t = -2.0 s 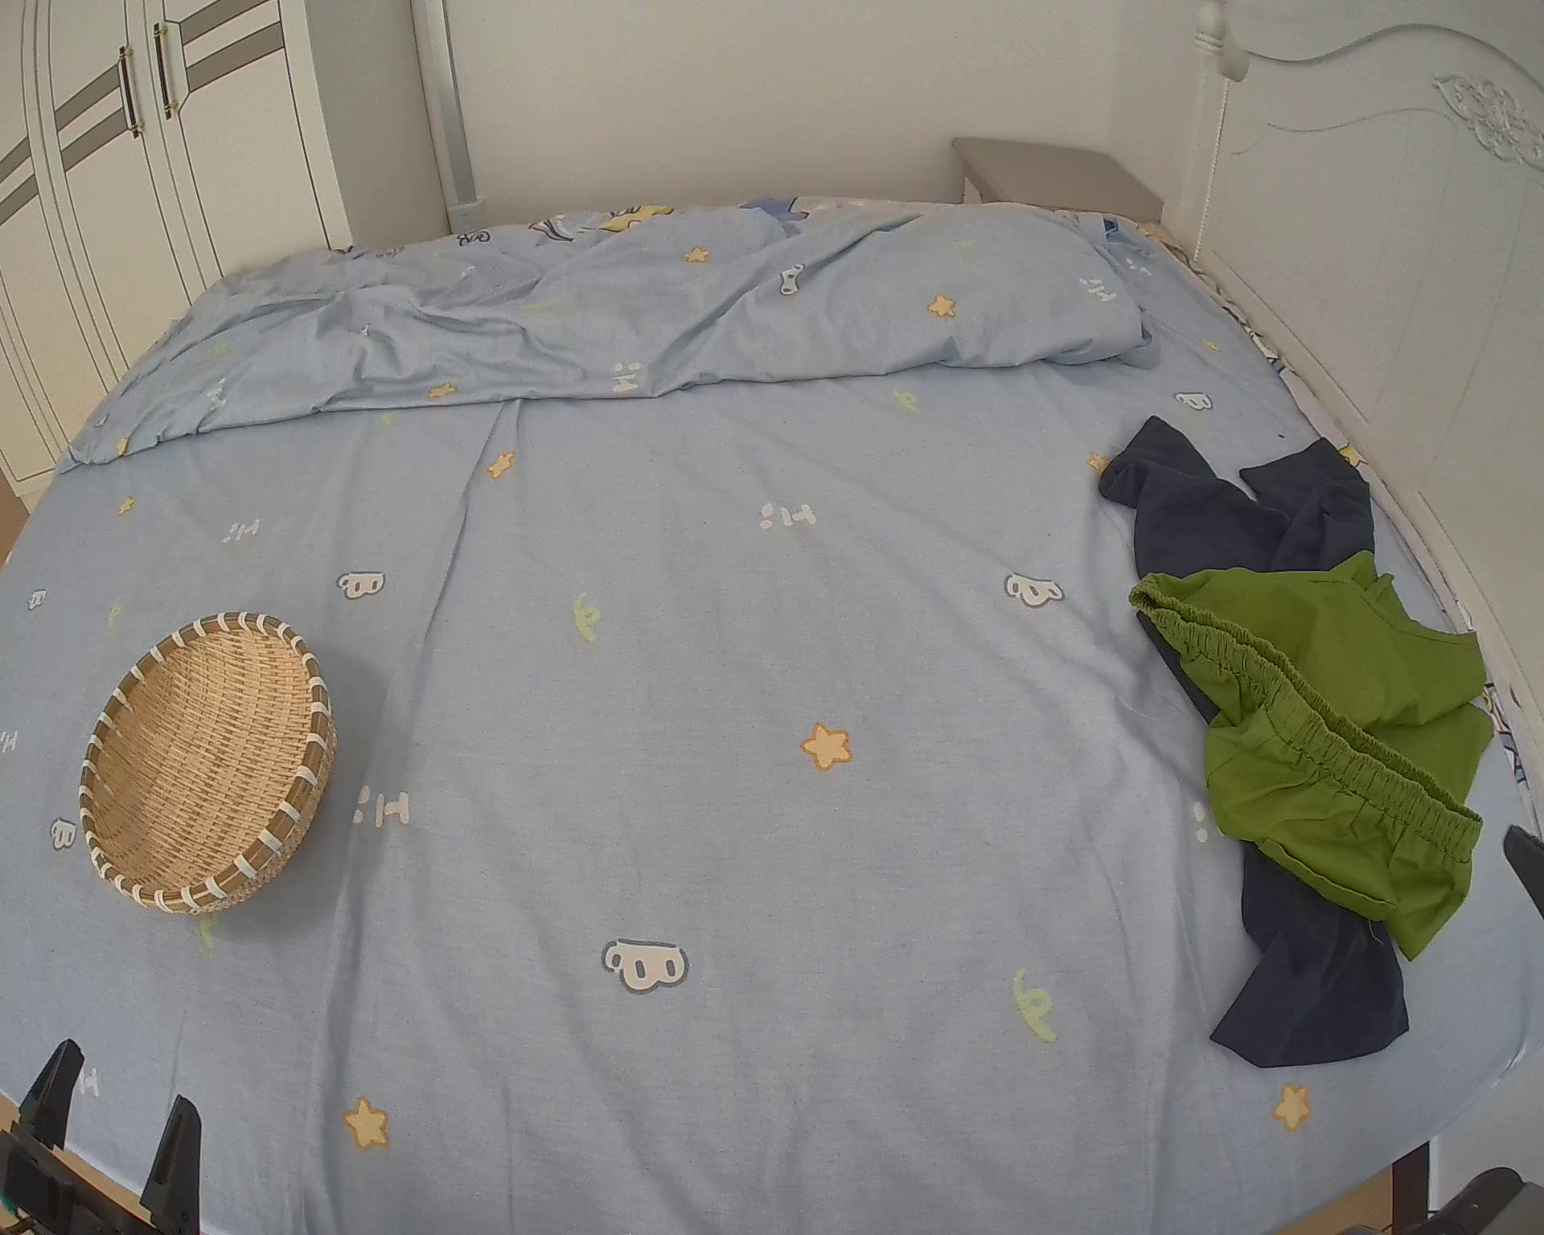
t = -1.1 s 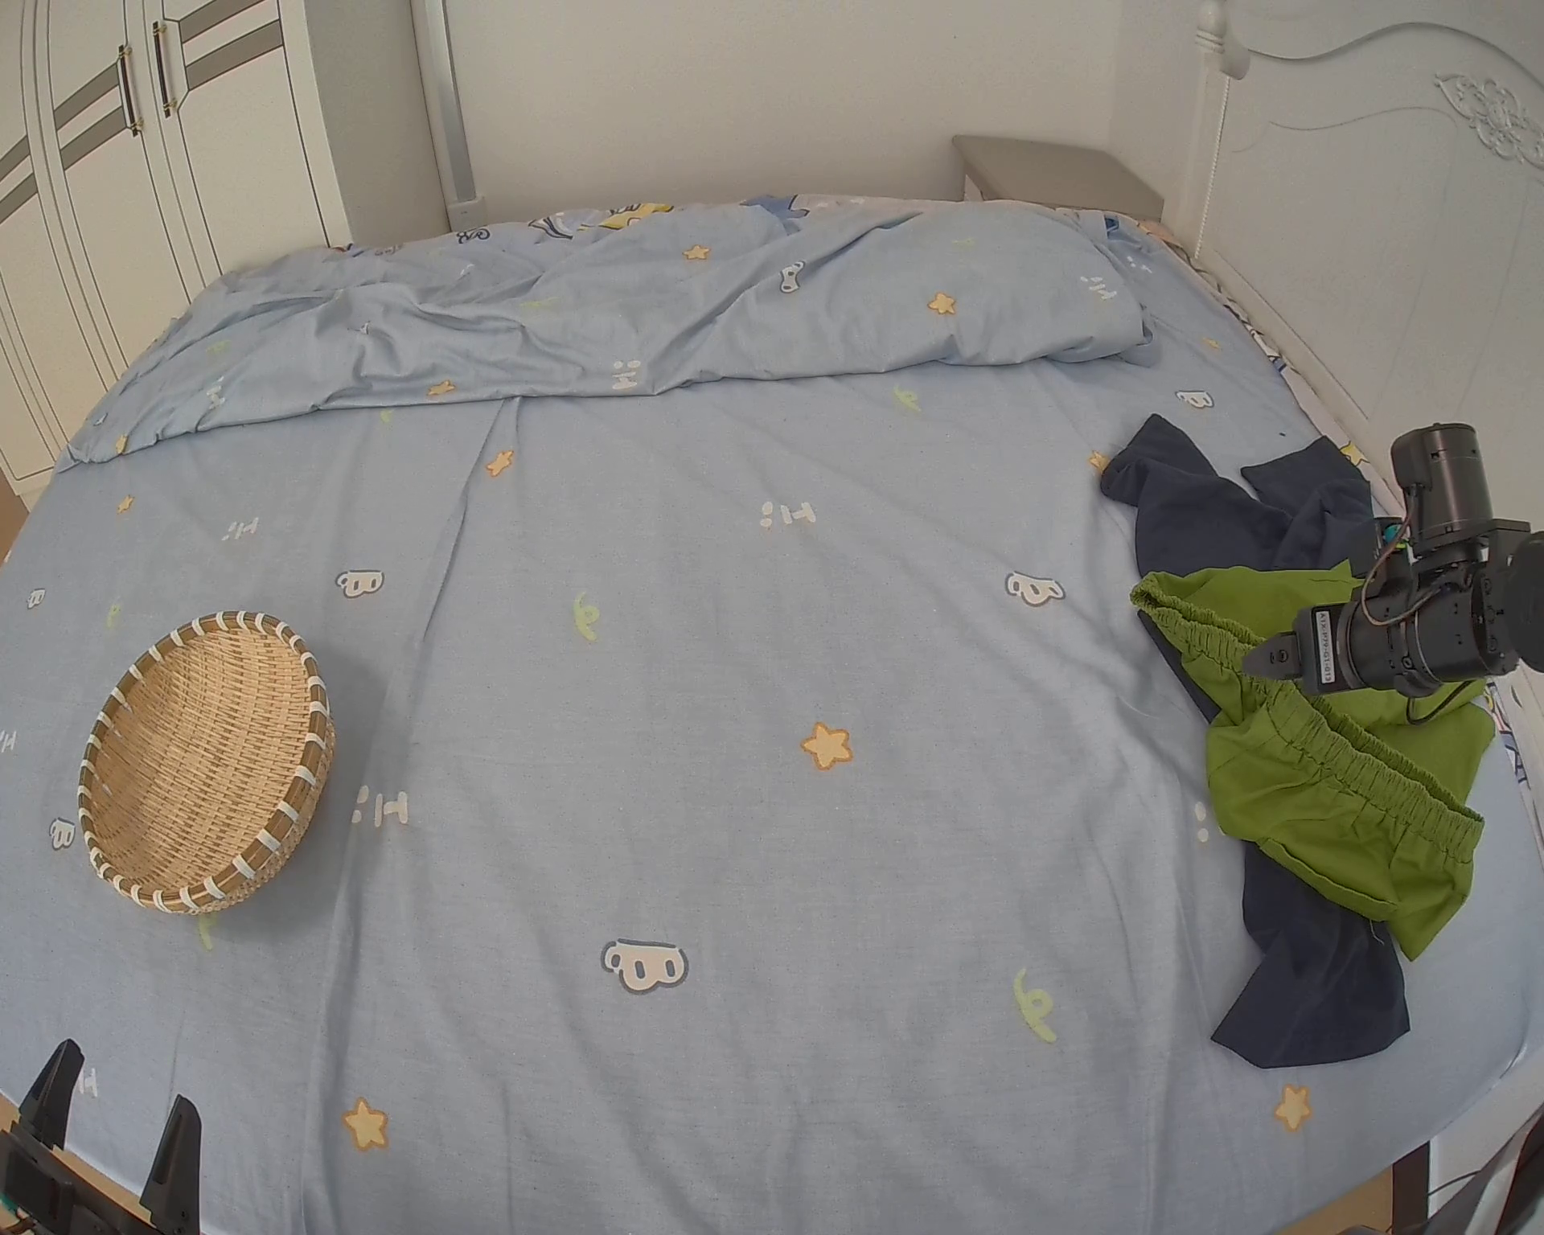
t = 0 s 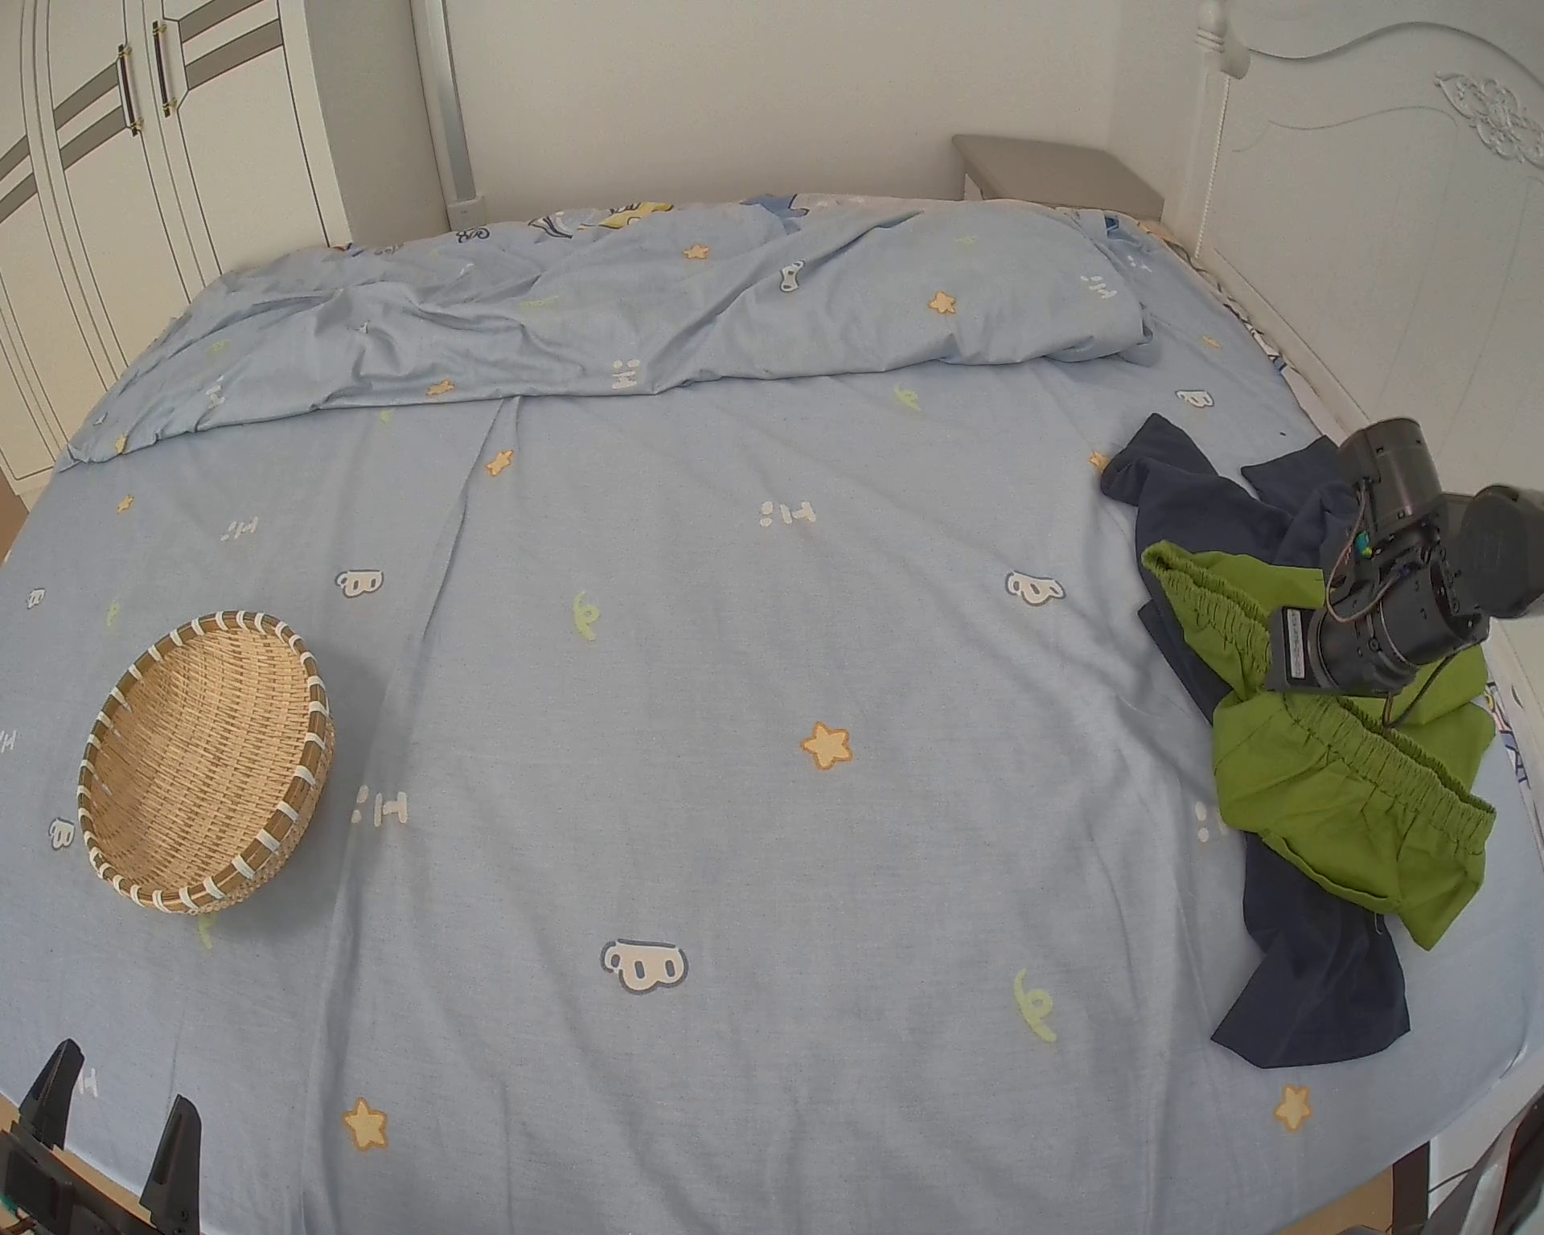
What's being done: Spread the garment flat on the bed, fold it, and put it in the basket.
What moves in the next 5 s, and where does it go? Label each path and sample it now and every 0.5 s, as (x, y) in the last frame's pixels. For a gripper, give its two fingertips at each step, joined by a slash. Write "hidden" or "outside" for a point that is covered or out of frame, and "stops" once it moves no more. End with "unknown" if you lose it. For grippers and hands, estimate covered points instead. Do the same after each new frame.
green drawstring shorts: (1336, 728) (1327, 671) (1141, 758) (956, 845) (841, 896) (833, 892) stops
robot's left gripper: (70, 1036)/(177, 1094) (69, 1036)/(177, 1094) (69, 1036)/(177, 1094) (69, 1036)/(177, 1094) (70, 1036)/(177, 1094) (70, 1036)/(177, 1094) (70, 1035)/(178, 1095) (28, 994)/(120, 1065) (228, 987)/(284, 1064) (467, 1060)/(524, 1086) (535, 1101)/(598, 1110)
robot's right gripper: (1263, 685)/(1274, 686) (1207, 560)/(1221, 565) (961, 495)/(980, 505) (594, 678)/(618, 682) (525, 806)/(703, 804) (631, 789)/(805, 800) (897, 775)/(1026, 811) (1083, 778)/(1169, 818) (1103, 764)/(1185, 806) (1100, 774)/(1182, 814) (1086, 792)/(1171, 830)

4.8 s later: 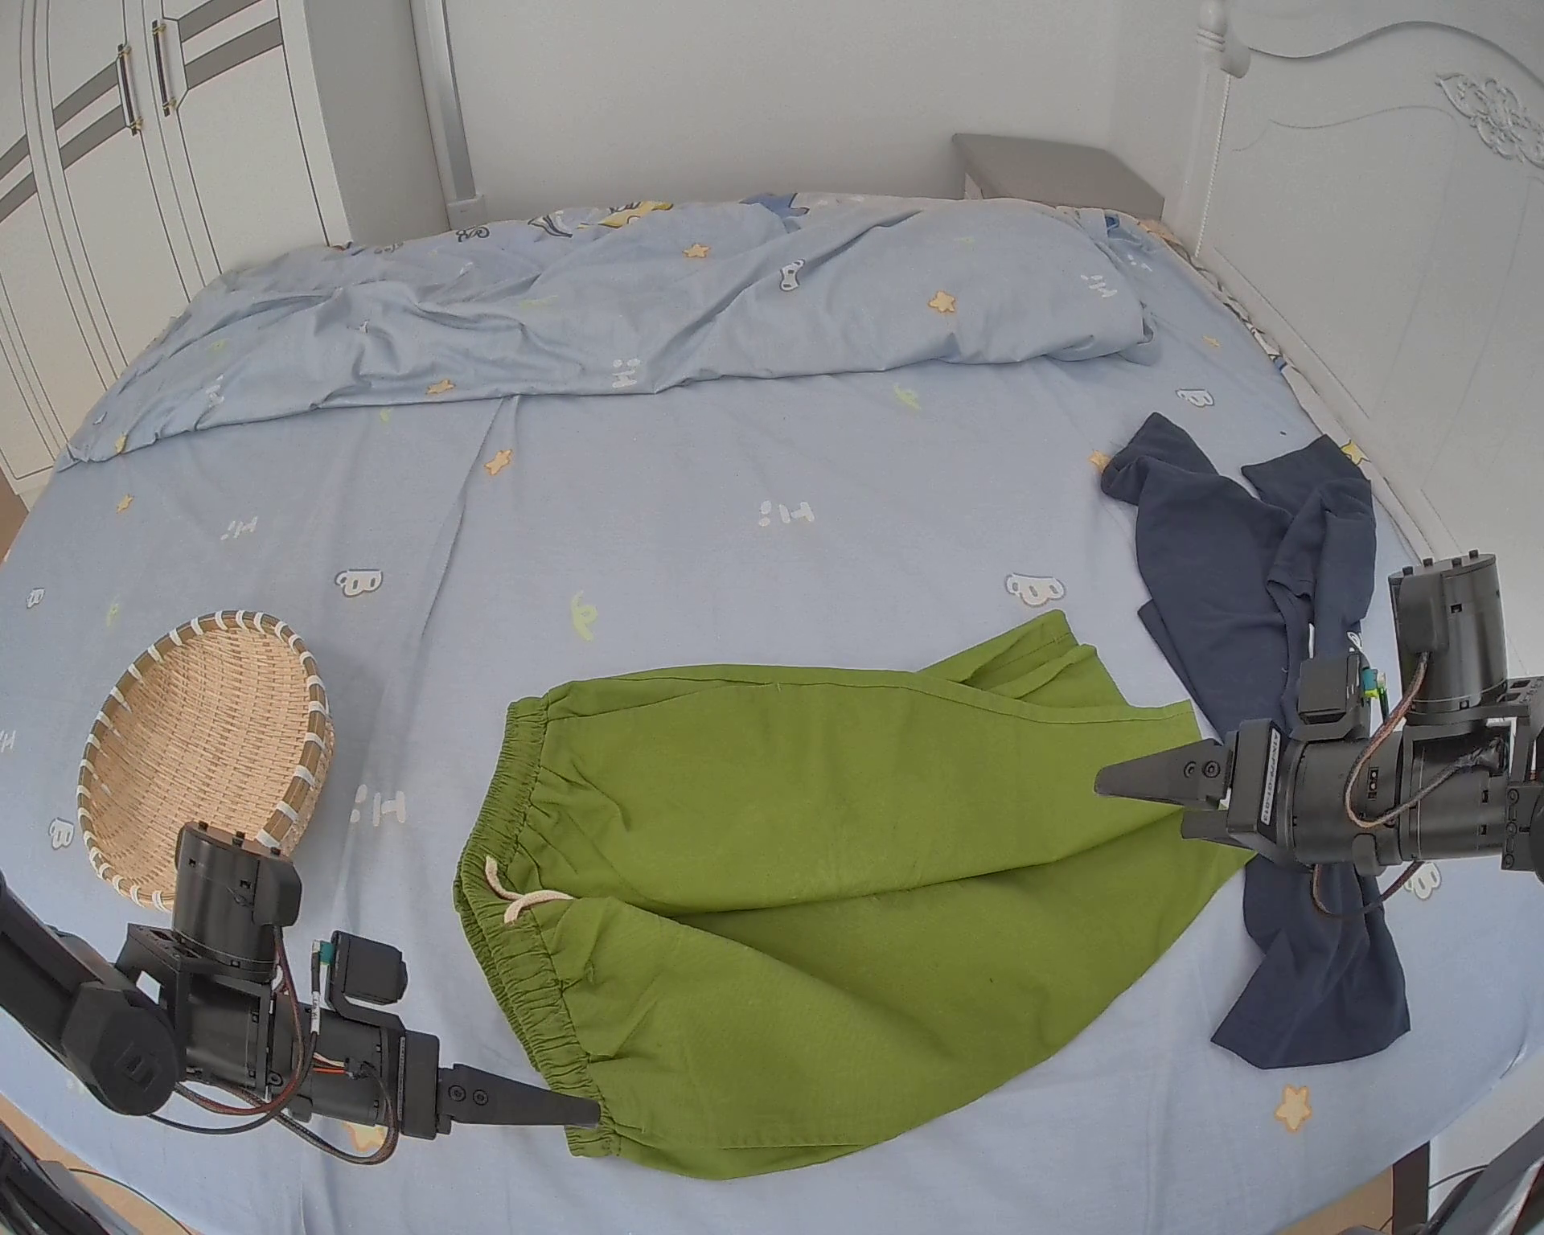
green drawstring shorts: (825, 888) (825, 888) (825, 888) (807, 888) (789, 888) (766, 895) (731, 908) stops
robot's left gripper: (523, 1091)/(585, 1103) (549, 1094)/(613, 1103) (568, 1100)/(636, 1112) (609, 1111)/(621, 1114) (519, 1085)/(525, 1082) (443, 1118)/(449, 1112) (330, 1051)/(334, 1046) stops
robot's right gripper: (1092, 786)/(1176, 824) (1080, 793)/(1165, 831) (1073, 802)/(1159, 840) (1073, 803)/(1159, 840) (1074, 810)/(1160, 847) (1100, 877)/(1179, 901) (1107, 951)/(1181, 956) (1093, 1024)/(1146, 1021) (1061, 1033)/(1111, 1031) (1061, 1034)/(1089, 1037) (1101, 1037)/(1106, 1038)

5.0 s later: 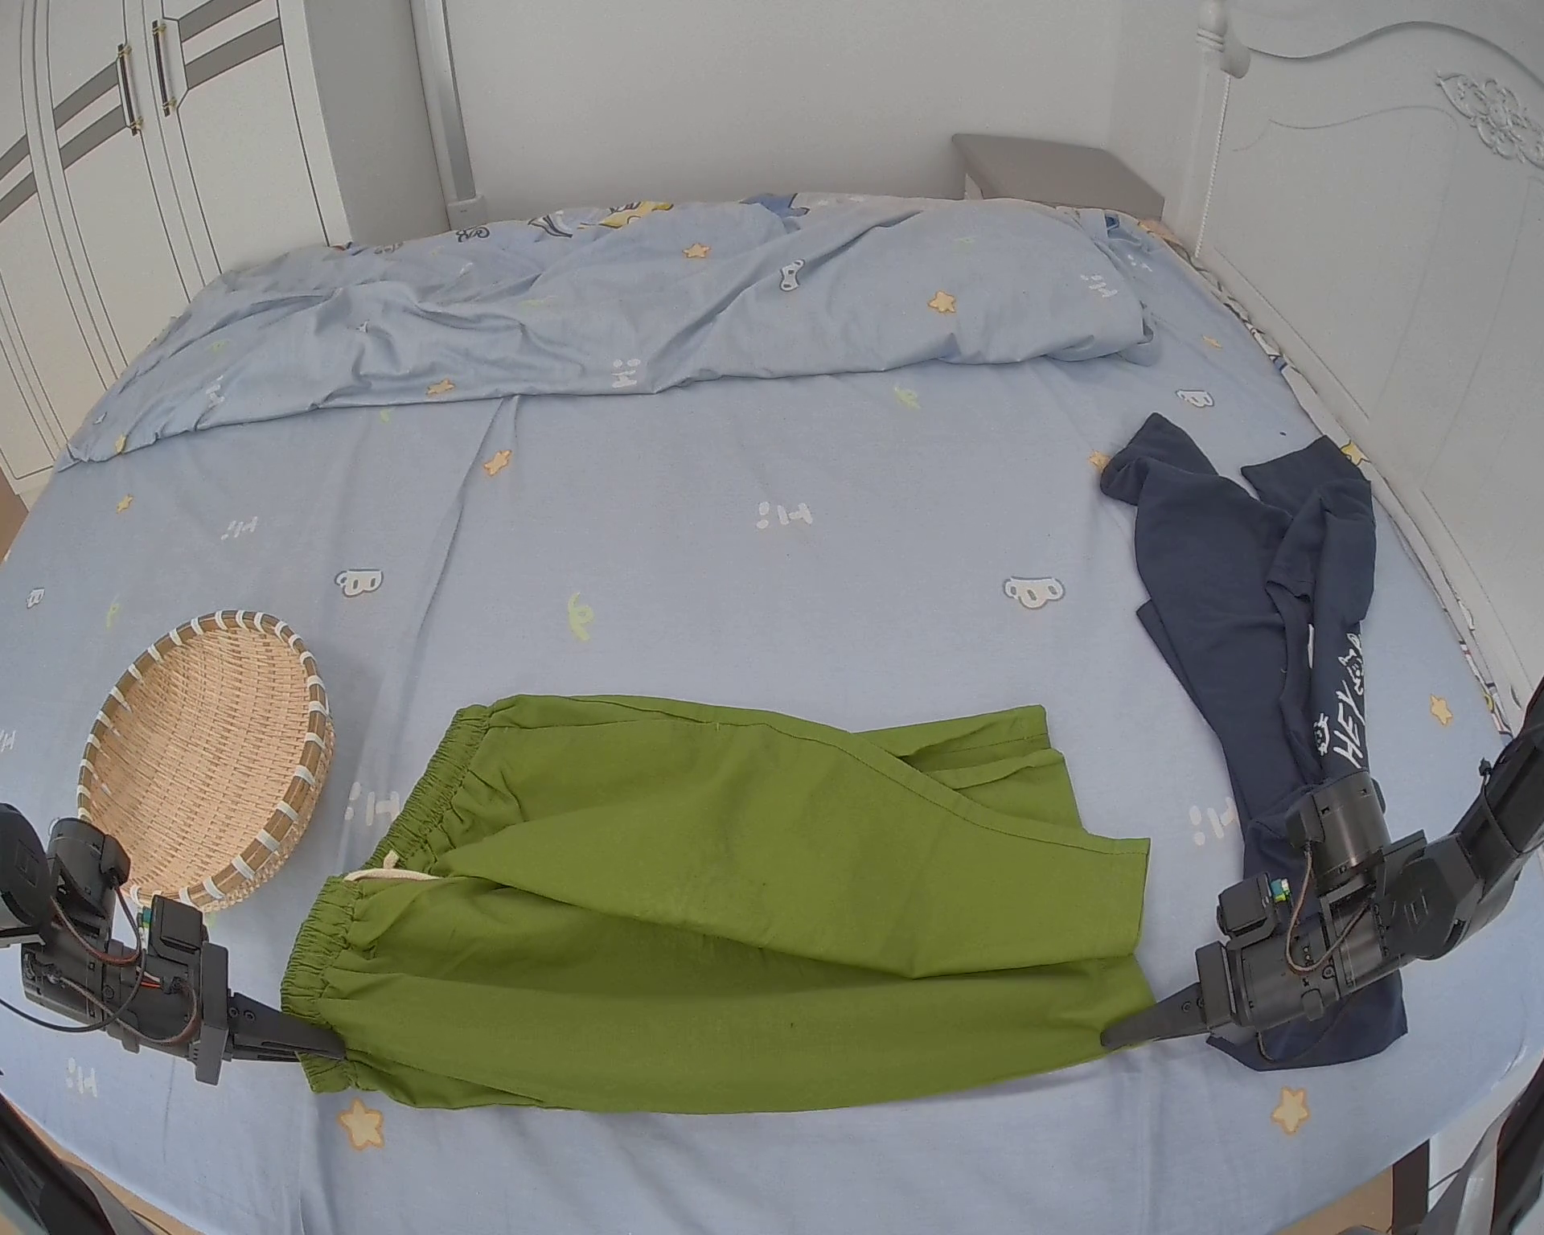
green drawstring shorts: (729, 909) (743, 980) (745, 1003) (744, 1014) stops
robot's left gripper: (328, 1041)/(331, 1036) (349, 1103)/(354, 1098) (341, 1147)/(349, 1145) (337, 1154)/(346, 1153) (313, 1163)/(390, 1159) (253, 1115)/(335, 1119) (257, 887)/(343, 873) (402, 741)/(484, 699) (445, 767)/(525, 726) (496, 771)/(503, 767) (480, 758)/(488, 754)
robot's right gripper: (1101, 1037)/(1106, 1038) (1126, 1124)/(1132, 1123) (1141, 1183)/(1147, 1181) (1139, 1180)/(1145, 1178) (1100, 1187)/(1168, 1164) (1135, 1128)/(1196, 1102) (1203, 975)/(1260, 956) (1197, 942)/(1256, 922) (1194, 945)/(1253, 924) (1194, 949)/(1253, 928) (1171, 1001)/(1233, 984)

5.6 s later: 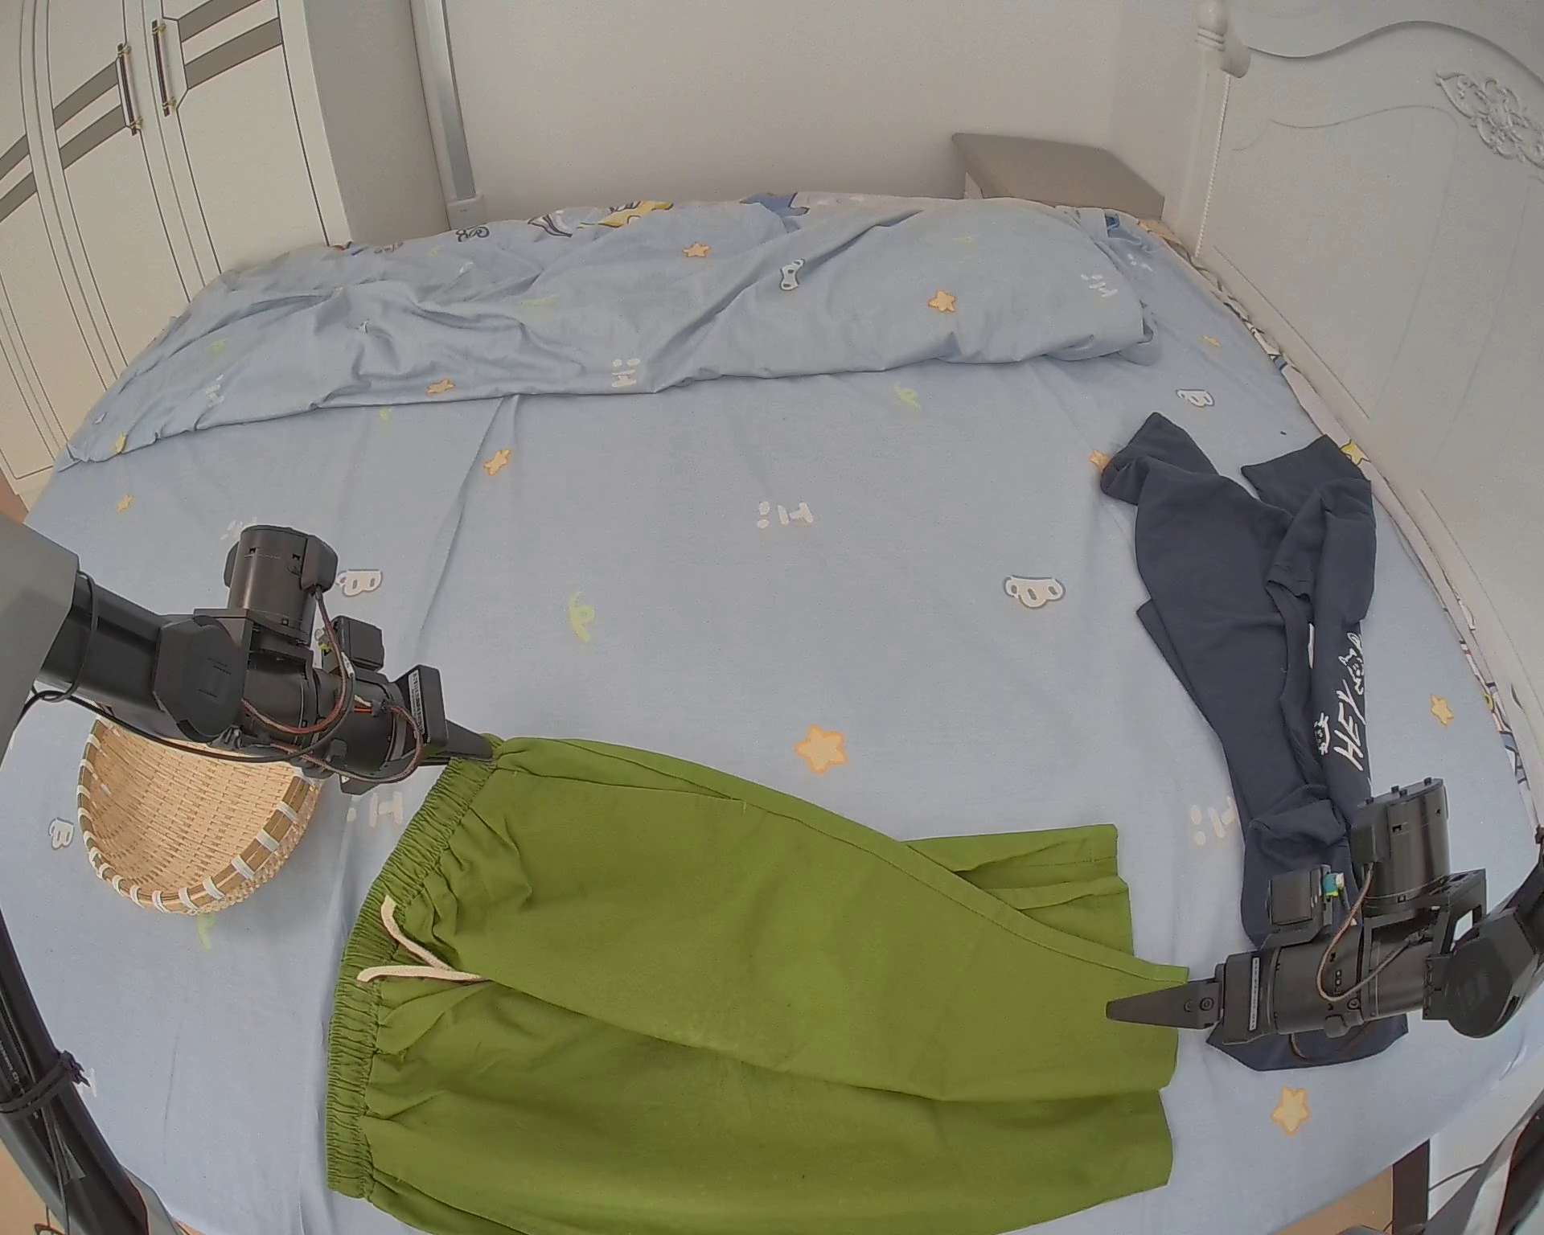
green drawstring shorts: (741, 1013) (741, 1011) (748, 1000) (760, 960) (767, 903) (753, 880) (745, 882) (745, 904) stops
robot's left gripper: (472, 745)/(479, 742) (469, 743)/(476, 739) (459, 736)/(466, 732) (435, 705)/(443, 701) (390, 641)/(397, 637) (362, 585)/(368, 580) (368, 602)/(375, 597) (347, 637)/(417, 588) (346, 660)/(417, 594) (349, 998)/(401, 940) (338, 1067)/(396, 1036)
robot's right gripper: (1103, 1011)/(1168, 995) (1128, 1001)/(1133, 1000) (1157, 954)/(1161, 953) (1173, 782)/(1177, 782) (1111, 566)/(1117, 566) (1057, 524)/(1063, 524) (1028, 553)/(1036, 553) (987, 574)/(1075, 573) (1061, 647)/(1150, 657) (1144, 928)/(1222, 913) (1165, 976)/(1238, 951)

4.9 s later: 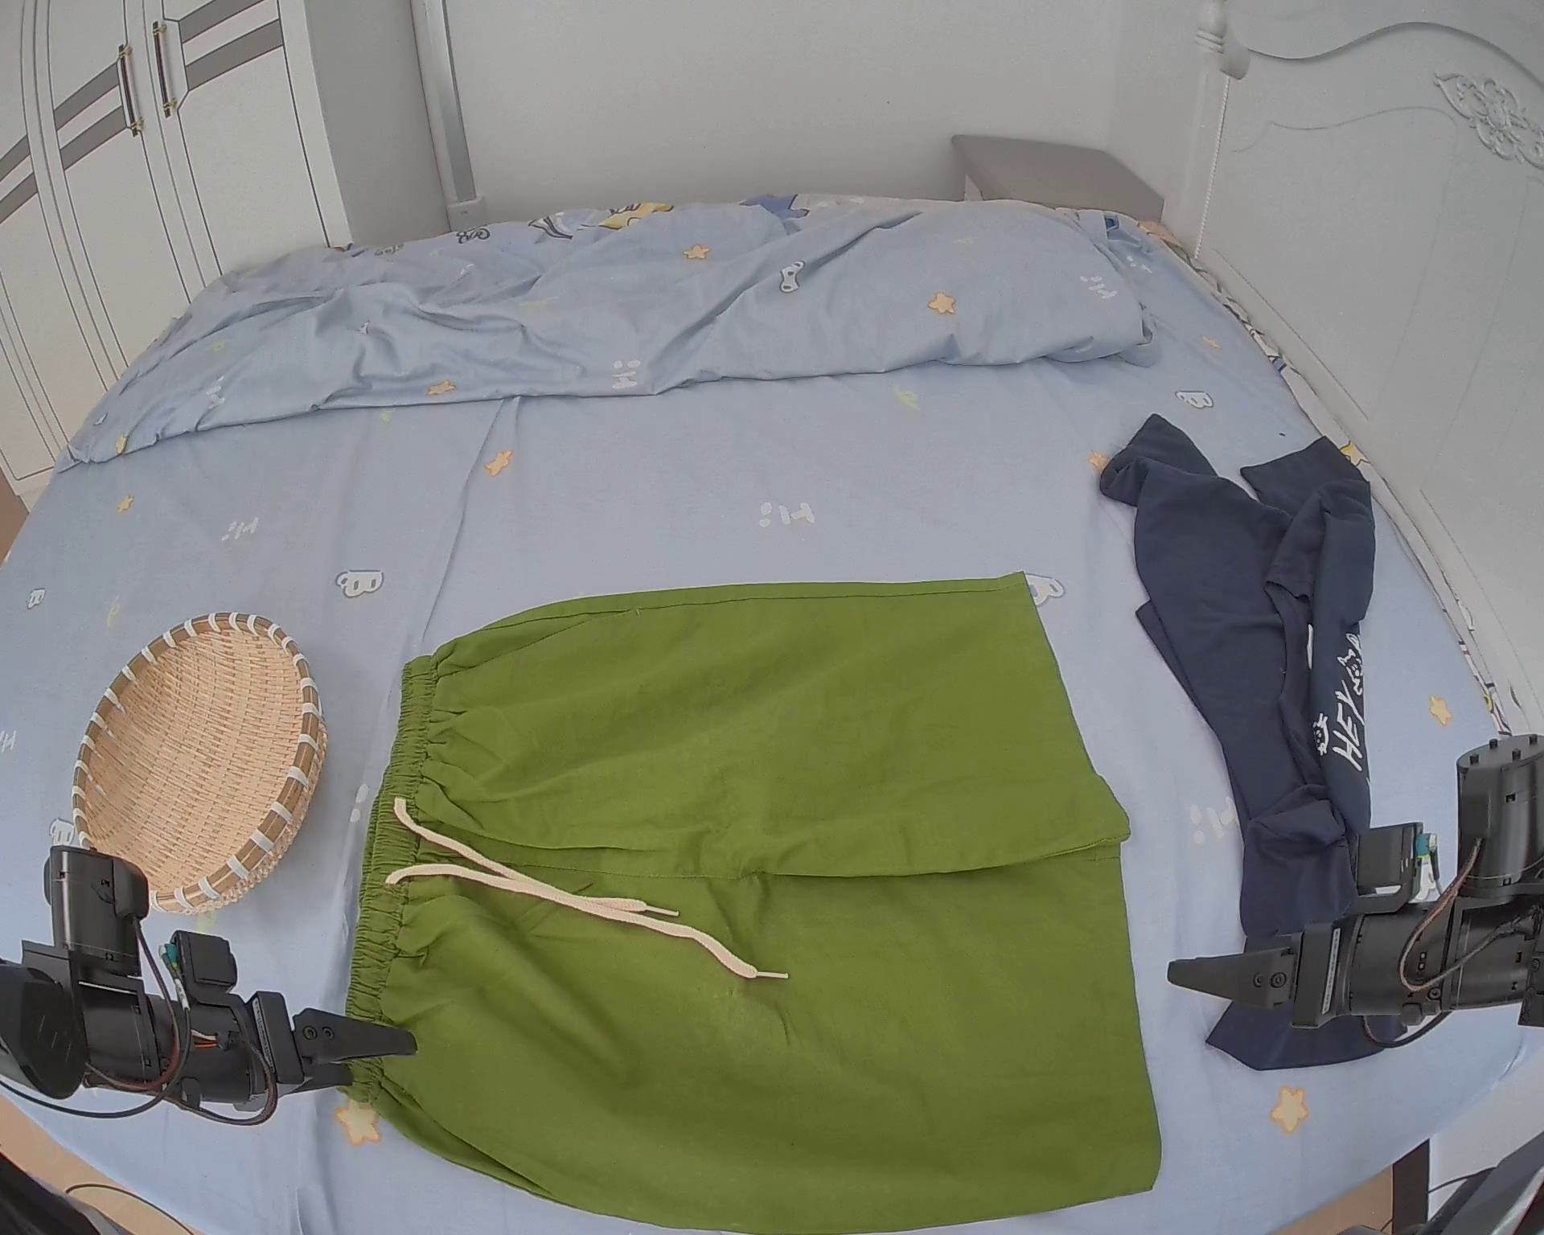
green drawstring shorts: (745, 907) (745, 907) (745, 907) (745, 907) (745, 909) (745, 909) (747, 910) (748, 912) (750, 901) (748, 809) (755, 742)
robot's left gripper: (344, 1065)/(402, 1032) (339, 1083)/(397, 1047) (358, 1064)/(379, 1051) (357, 1068)/(362, 1065) (341, 1079)/(347, 1077) (340, 1082)/(346, 1080) (341, 1082)/(346, 1080) (336, 1079)/(341, 1077) (324, 1067)/(329, 1062) (279, 847)/(284, 840) (309, 693)/(314, 685)
robot's right gripper: (1164, 973)/(1238, 950) (1161, 985)/(1236, 960) (1160, 991)/(1235, 966) (1158, 1032)/(1233, 1004) (1111, 1171)/(1182, 1124) (1079, 1220)/(1140, 1174) (1089, 1206)/(1113, 1189) (1126, 1207)/(1131, 1204) (1135, 1145)/(1140, 1142) (1164, 876)/(1168, 875) (1152, 619)/(1157, 621)

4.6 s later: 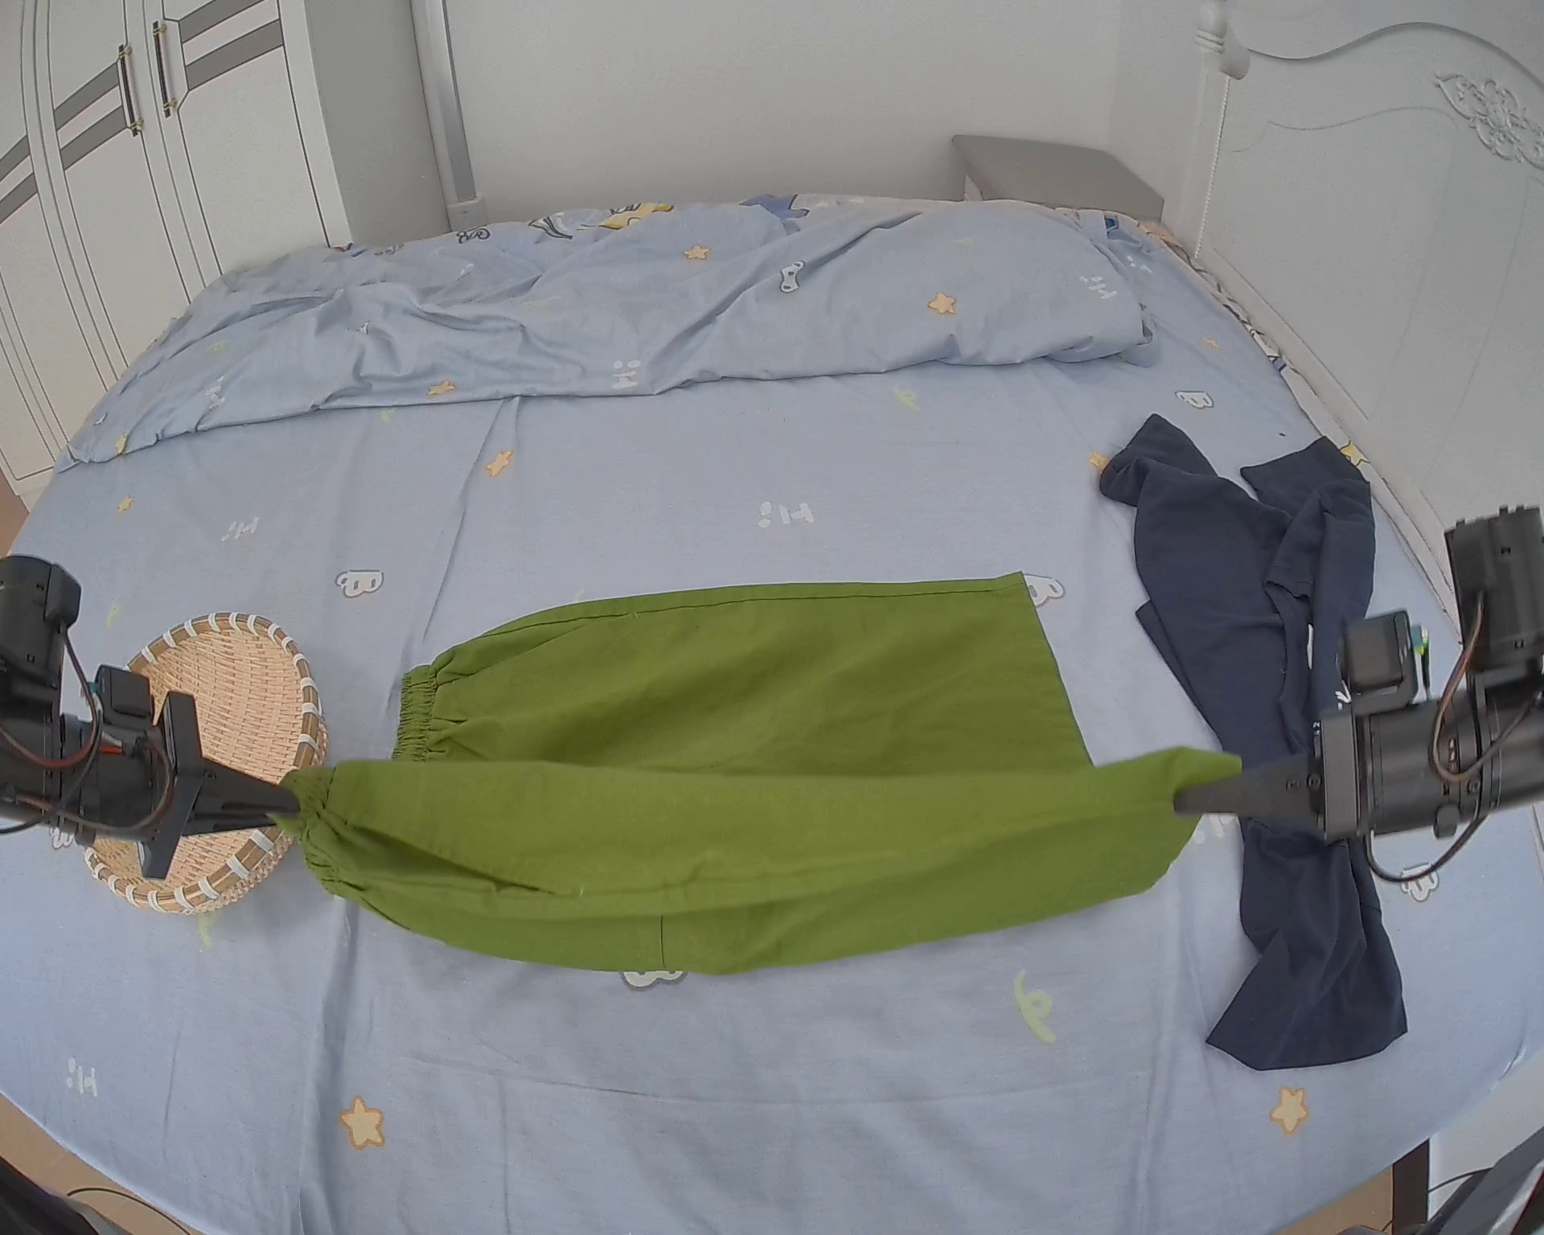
green drawstring shorts: (748, 786) (757, 731) (764, 696) (761, 704) (758, 720) (769, 735) (794, 721) (777, 712) (767, 708) (755, 725) (751, 738)
robot's left gripper: (282, 803)/(287, 796) (313, 668)/(318, 659) (333, 617)/(338, 609) (338, 620)/(343, 612) (342, 625)/(347, 618) (344, 625)/(349, 617) (341, 622)/(346, 615) (337, 619)/(342, 611) (340, 609)/(345, 601) (354, 614)/(358, 607) (376, 617)/(381, 608)
robot's right gripper: (1171, 808)/(1175, 808) (1138, 590)/(1144, 592) (1088, 505)/(1094, 508) (1065, 511)/(1072, 513) (1064, 569)/(1071, 571) (1106, 625)/(1112, 626) (1134, 569)/(1140, 571) (1092, 523)/(1098, 525) (1060, 513)/(1066, 516) (1050, 557)/(1057, 559) (1044, 588)/(1052, 590)

